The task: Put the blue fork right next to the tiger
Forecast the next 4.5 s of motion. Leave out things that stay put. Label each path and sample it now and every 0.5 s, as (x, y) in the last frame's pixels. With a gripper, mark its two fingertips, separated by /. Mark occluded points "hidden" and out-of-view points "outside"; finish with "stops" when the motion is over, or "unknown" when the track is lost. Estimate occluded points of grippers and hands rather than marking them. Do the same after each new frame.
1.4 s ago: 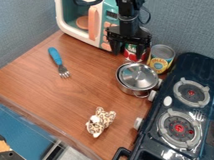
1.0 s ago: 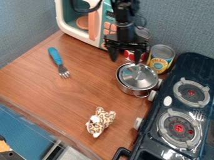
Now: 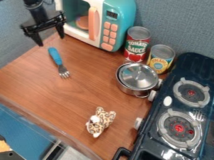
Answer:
blue-handled fork: (59, 62) (59, 63) (59, 63) (61, 62) (61, 60) (63, 54) (83, 66) (82, 85) (82, 95) (82, 104)
black robot gripper: (41, 46)/(62, 38) (45, 52)/(64, 46) (49, 58)/(65, 54) (53, 61)/(64, 58) (53, 58)/(63, 56) (57, 51)/(68, 50) (80, 60)/(92, 61) (82, 78)/(94, 81) (81, 87)/(95, 92) (80, 96)/(97, 103)

